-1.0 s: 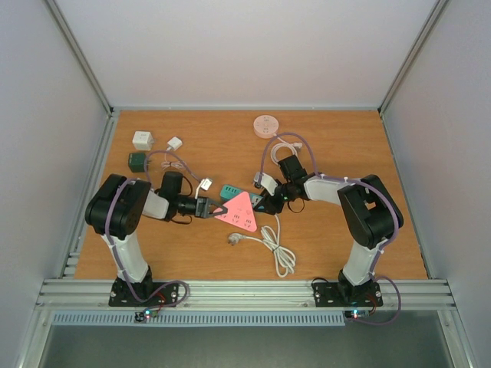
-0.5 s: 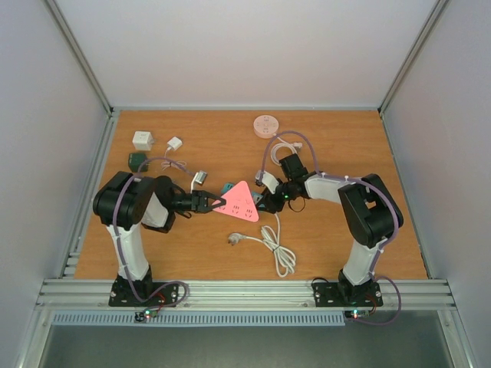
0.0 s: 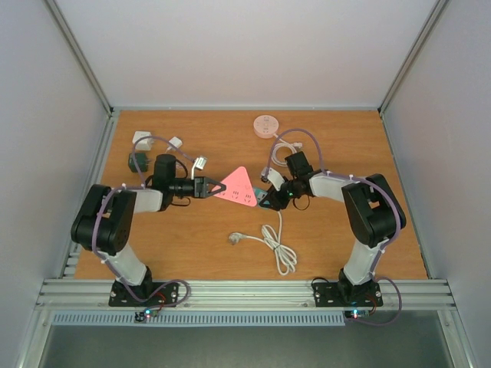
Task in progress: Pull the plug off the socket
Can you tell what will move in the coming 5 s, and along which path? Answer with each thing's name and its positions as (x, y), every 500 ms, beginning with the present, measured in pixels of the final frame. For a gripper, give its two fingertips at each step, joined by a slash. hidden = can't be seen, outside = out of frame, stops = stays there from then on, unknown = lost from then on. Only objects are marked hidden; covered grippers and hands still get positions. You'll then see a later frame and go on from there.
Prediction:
pink triangular socket adapter: (237, 188) (232, 190) (229, 189) (228, 189) (227, 188) (226, 187) (222, 187) (208, 185) (177, 191) (163, 203) (154, 210)
teal power strip with white cord: (249, 192) (271, 184) (298, 184) (319, 174) (327, 152) (326, 130) (322, 126) stops
robot's left gripper: (224, 187)/(226, 187) (219, 188)/(221, 190) (216, 187)/(219, 189) (216, 187)/(219, 189) (215, 186)/(218, 188) (213, 185)/(216, 187) (210, 185)/(213, 187) (200, 184)/(204, 187) (167, 188)/(171, 191) (146, 203)/(150, 205) (141, 211)/(145, 212)
robot's right gripper: (263, 203)/(265, 190) (281, 197)/(285, 185) (309, 198)/(314, 186) (335, 185)/(342, 175) (341, 158)/(350, 151) (328, 141)/(337, 134) (323, 135)/(333, 128) (319, 131)/(337, 119) (318, 122)/(336, 109) (300, 142)/(317, 127) (289, 149)/(305, 132)

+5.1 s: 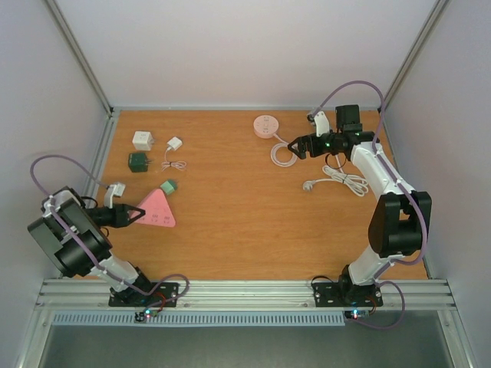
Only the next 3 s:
pink triangular socket adapter: (155, 210) (151, 211) (146, 216) stops
robot's left gripper: (141, 211)/(145, 212) (138, 214)/(142, 214) (130, 217)/(139, 217) (114, 211)/(132, 213) (105, 167)/(130, 178) (150, 137)/(174, 151) (177, 160)/(200, 172)
robot's right gripper: (289, 149)/(305, 132) (290, 150)/(306, 134) (290, 152)/(307, 135) (290, 152)/(307, 135) (291, 149)/(307, 131) (291, 146)/(309, 128) (284, 176)/(300, 160)

